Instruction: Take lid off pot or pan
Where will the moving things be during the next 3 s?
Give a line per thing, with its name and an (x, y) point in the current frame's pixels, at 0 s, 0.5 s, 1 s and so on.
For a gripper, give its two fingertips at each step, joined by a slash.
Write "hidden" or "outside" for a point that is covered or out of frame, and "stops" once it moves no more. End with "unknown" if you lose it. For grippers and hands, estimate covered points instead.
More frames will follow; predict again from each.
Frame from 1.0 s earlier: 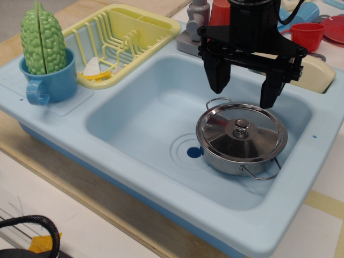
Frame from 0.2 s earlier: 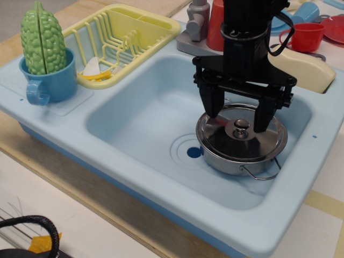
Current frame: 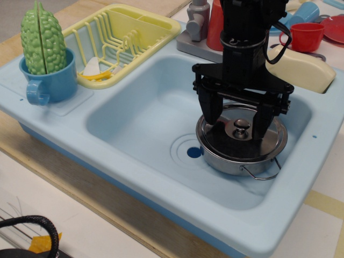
steel lid with knob: (241, 132) (239, 133) (233, 130) (214, 105) (180, 96) (159, 114) (138, 132)
steel pot with handles: (241, 139) (239, 139) (231, 136) stops
black robot gripper: (211, 125)/(257, 139) (224, 131)/(248, 137) (224, 131)/(240, 135) (204, 106)/(221, 111) (170, 98)/(187, 103) (144, 109)/(170, 111) (118, 119)/(152, 120)

